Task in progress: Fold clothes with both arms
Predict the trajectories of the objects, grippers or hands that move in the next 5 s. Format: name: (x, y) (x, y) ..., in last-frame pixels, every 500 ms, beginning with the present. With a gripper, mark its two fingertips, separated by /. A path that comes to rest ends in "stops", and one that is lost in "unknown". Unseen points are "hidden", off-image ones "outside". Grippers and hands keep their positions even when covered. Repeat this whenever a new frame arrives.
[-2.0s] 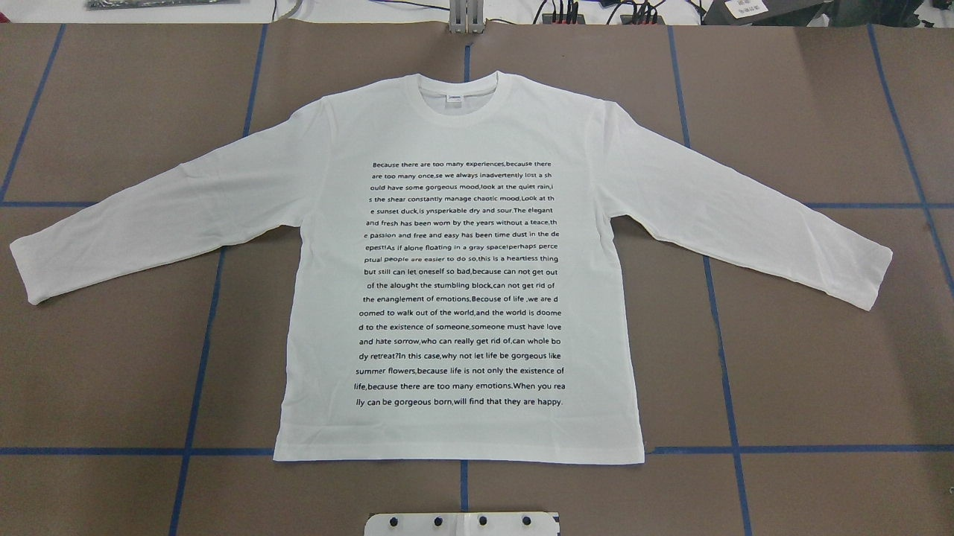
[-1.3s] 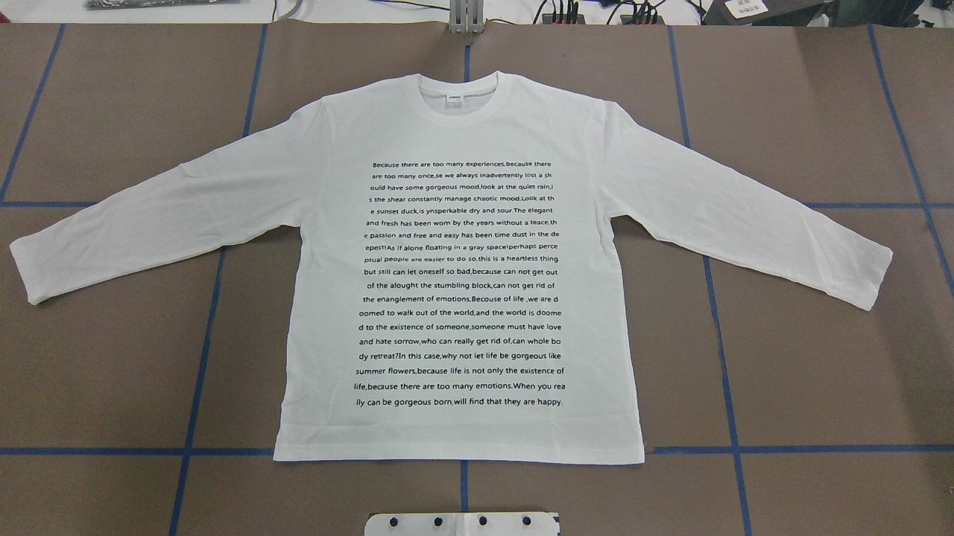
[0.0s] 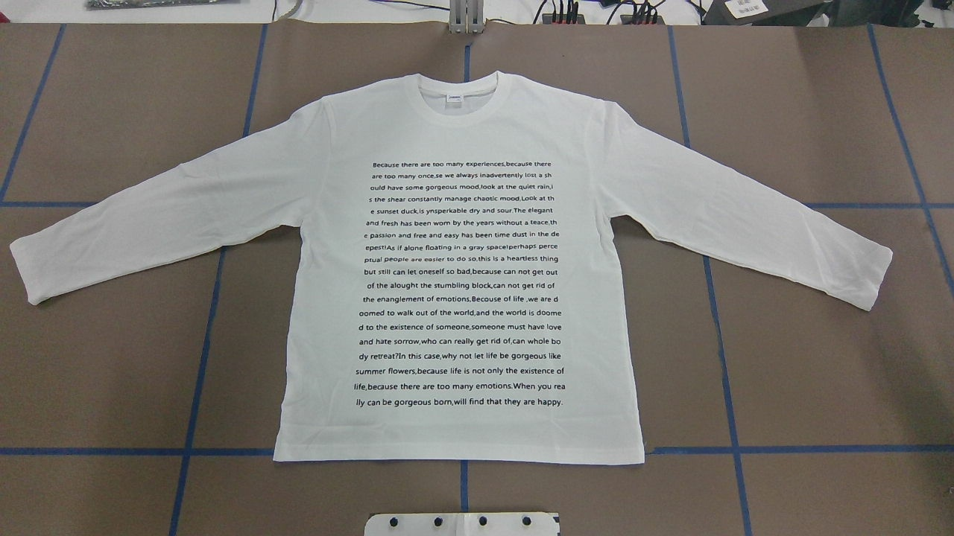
white long-sleeved shirt with black text: (455, 262) (455, 262) (455, 262) (455, 262) (455, 262) (451, 261) (447, 259) (443, 258) (428, 260) (421, 263) (417, 265)
robot's right gripper: outside (868, 248)/(921, 259) (852, 269)/(893, 279) (856, 281)/(893, 289) (855, 291)/(889, 298) (861, 291)/(870, 293) (849, 232)/(849, 232) (745, 90)/(746, 90) (571, 61)/(572, 61) (436, 104)/(437, 104) (369, 171)/(369, 172)

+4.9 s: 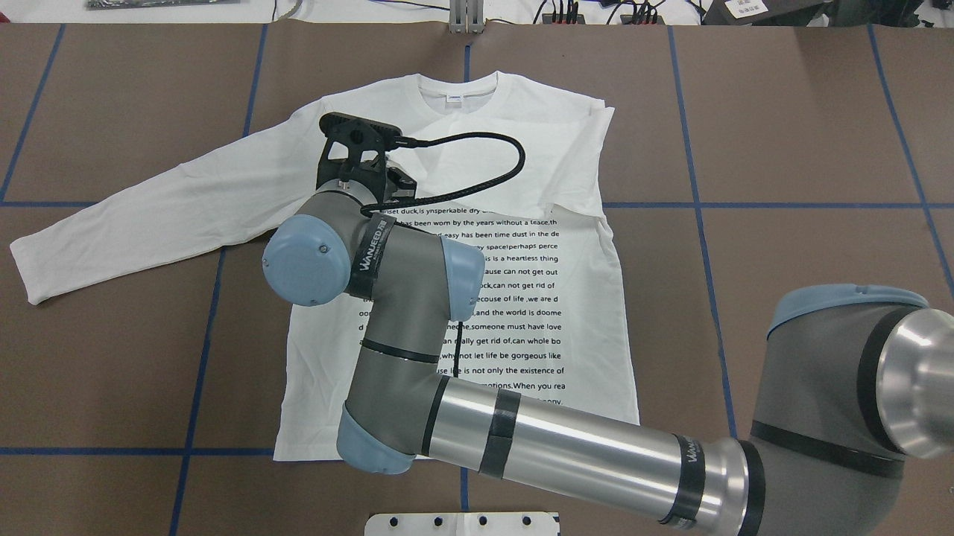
robot's left gripper: outside outside outside outside outside outside outside/(5, 230) (3, 259)/(43, 267) (19, 281)/(58, 291) (23, 288)/(57, 297) (30, 292)/(50, 297)
robot's right gripper: (381, 162)/(382, 162) (338, 187)/(341, 188) (297, 186)/(342, 198) (384, 122)/(440, 141) (573, 77)/(638, 81) (816, 96)/(880, 87) (908, 126)/outside stops

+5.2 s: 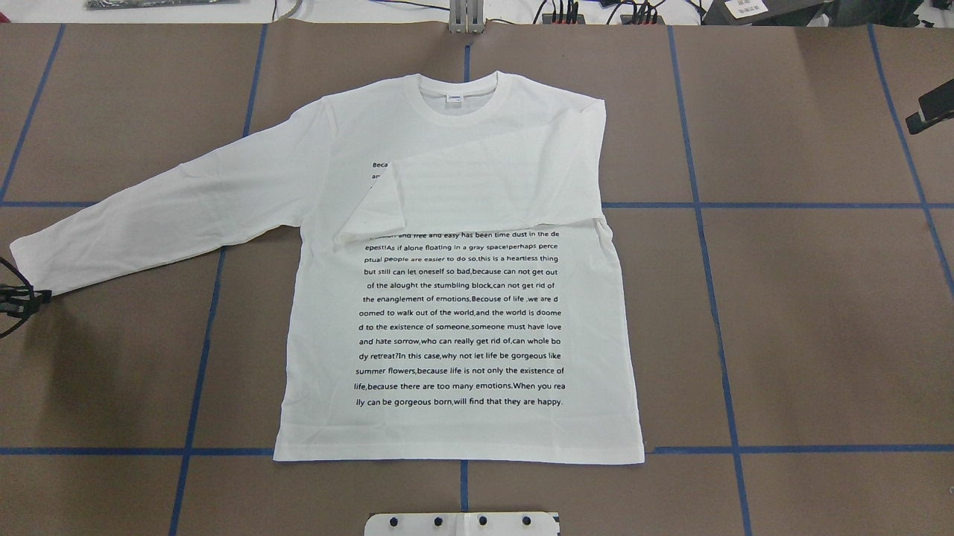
white long-sleeved shirt with black text: (416, 266) (416, 266) (418, 266) (428, 266) (438, 266) (450, 269) (457, 272) stops
robot's left gripper: (31, 293)/(49, 298) (41, 296)/(42, 297) (54, 286)/(55, 286) (109, 217)/(110, 217) (218, 116)/(218, 117) (358, 72)/(359, 72) (476, 132)/(476, 132) (528, 227)/(528, 227) (514, 236)/(548, 238) (421, 180)/(476, 193) (289, 114)/(342, 144)
robot's right gripper: (913, 127)/outside (913, 127)/outside (912, 127)/outside (912, 126)/outside (911, 126)/outside (912, 126)/outside (913, 129)/outside (915, 130)/outside (908, 125)/outside (819, 119)/(886, 110) (647, 149)/(711, 146)

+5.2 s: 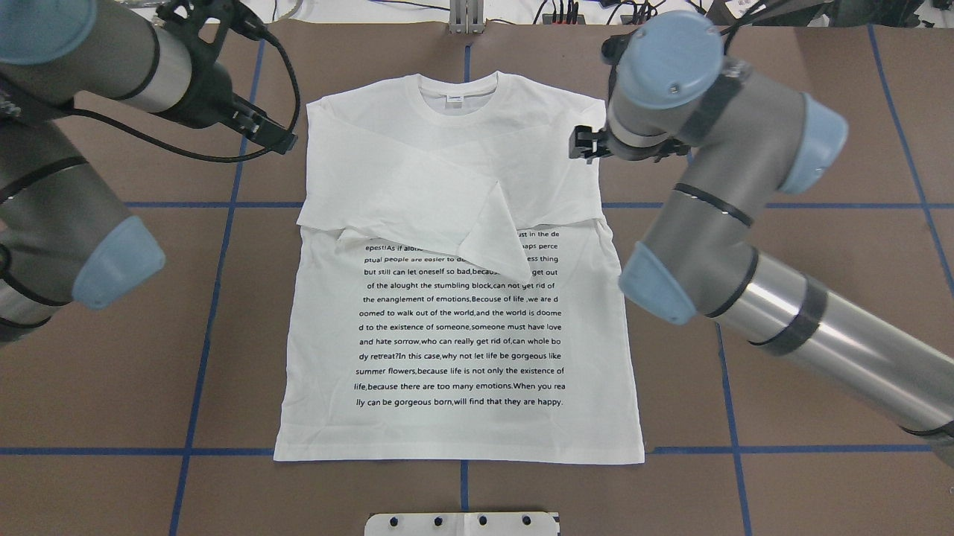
robot's left gripper: (247, 107)/(297, 142) (182, 104)/(231, 144) (179, 103)/(228, 143) (178, 103)/(227, 143) (178, 104)/(227, 143) (178, 104)/(227, 144) (178, 105)/(228, 144) (180, 107)/(231, 144) (181, 108)/(232, 145) (194, 153)/(249, 178) (247, 284)/(308, 295)
robot's right gripper: (595, 157)/(656, 155) (491, 179)/(546, 176) (446, 219)/(499, 216) (447, 236)/(493, 232) (454, 246)/(495, 240) (472, 248)/(494, 244) (504, 222)/(504, 222) (571, 201)/(573, 201) (569, 204)/(613, 194) (587, 217)/(652, 210) (602, 249)/(665, 256)

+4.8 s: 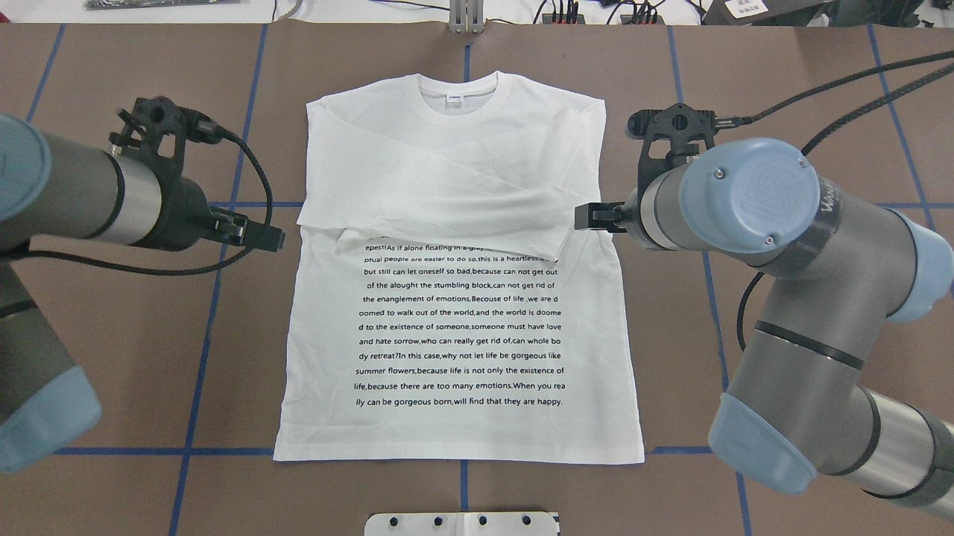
robot's left gripper: (222, 222)/(281, 239) (262, 344)/(322, 349) (269, 414)/(324, 414) (269, 424)/(313, 424) (275, 441)/(312, 442) (280, 445)/(308, 446) (277, 447)/(302, 448) (289, 454)/(292, 455) (295, 446)/(296, 446) (301, 430)/(303, 430) (299, 415)/(300, 415)
robot's right gripper: (594, 224)/(660, 224) (619, 292)/(680, 301) (629, 336)/(691, 344) (629, 341)/(690, 348) (628, 341)/(690, 348) (628, 341)/(689, 348) (628, 341)/(689, 348) (629, 342)/(690, 349) (630, 354)/(691, 364) (616, 395)/(673, 409) (619, 429)/(661, 441)

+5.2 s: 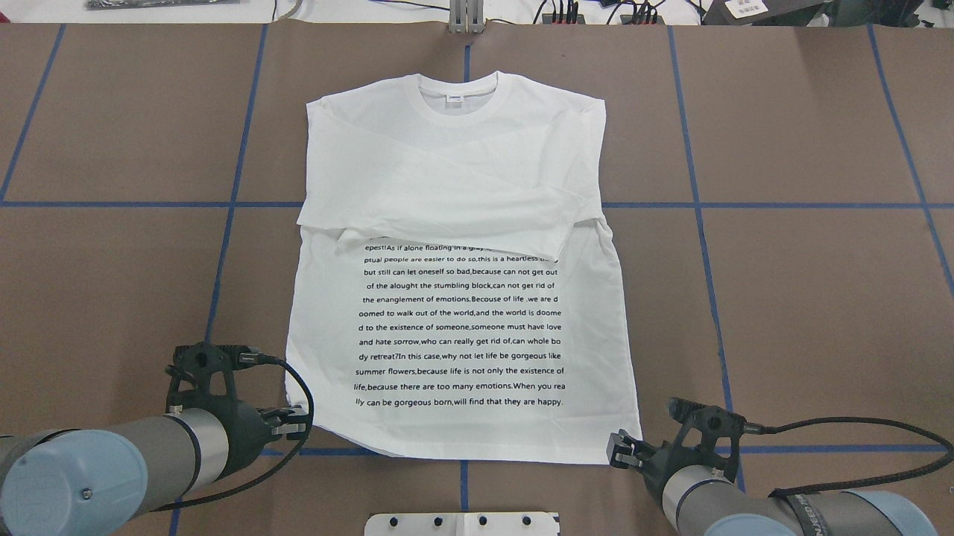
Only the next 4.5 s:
white long-sleeved shirt with black text: (461, 272) (461, 272) (461, 272) (461, 272) (464, 297) (467, 322) (465, 305) (461, 268) (458, 246) (456, 244)
robot's left gripper: (298, 412)/(299, 412) (297, 408)/(299, 408) (297, 407)/(298, 407) (297, 407)/(298, 407) (259, 437)/(261, 438) (231, 432)/(233, 433) (263, 257)/(264, 257) (270, 148)/(272, 149) (301, 138)/(302, 138) (299, 153)/(312, 156)
robot's right gripper: (620, 435)/(661, 445) (620, 445)/(653, 453) (622, 451)/(644, 456) (634, 452)/(636, 453) (695, 477)/(697, 478) (725, 462)/(727, 462) (681, 318)/(683, 318) (652, 194)/(653, 195) (616, 158)/(617, 158) (604, 156)/(620, 159)

